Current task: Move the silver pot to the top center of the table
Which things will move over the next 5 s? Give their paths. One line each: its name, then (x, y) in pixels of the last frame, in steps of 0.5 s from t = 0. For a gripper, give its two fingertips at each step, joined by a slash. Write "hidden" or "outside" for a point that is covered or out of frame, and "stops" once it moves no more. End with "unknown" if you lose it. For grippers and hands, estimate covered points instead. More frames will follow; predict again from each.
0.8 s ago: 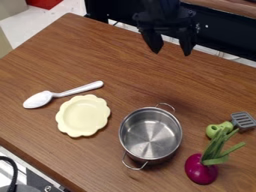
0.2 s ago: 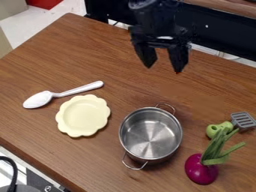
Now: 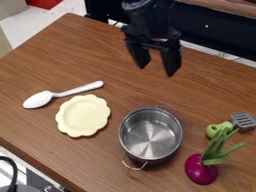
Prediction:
silver pot: (150, 135) (150, 135) (150, 135) (150, 135) (150, 135) (150, 128) (150, 114) (152, 74) (146, 60) (144, 58) (143, 59)
black robot gripper: (142, 69)/(170, 77) (123, 94)/(150, 108) (118, 106)/(143, 120) (122, 114)/(139, 125) (127, 122)/(136, 130) (129, 116)/(135, 122) (130, 101)/(136, 106) (127, 66)/(132, 69) (122, 55)/(127, 58) (120, 54)/(125, 57) (118, 54)/(125, 56)

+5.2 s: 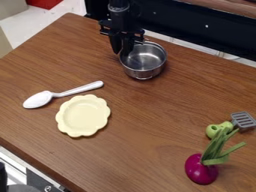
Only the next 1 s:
black robot gripper: (116, 54)/(126, 56) (111, 47)/(129, 51) (107, 41)/(132, 46)

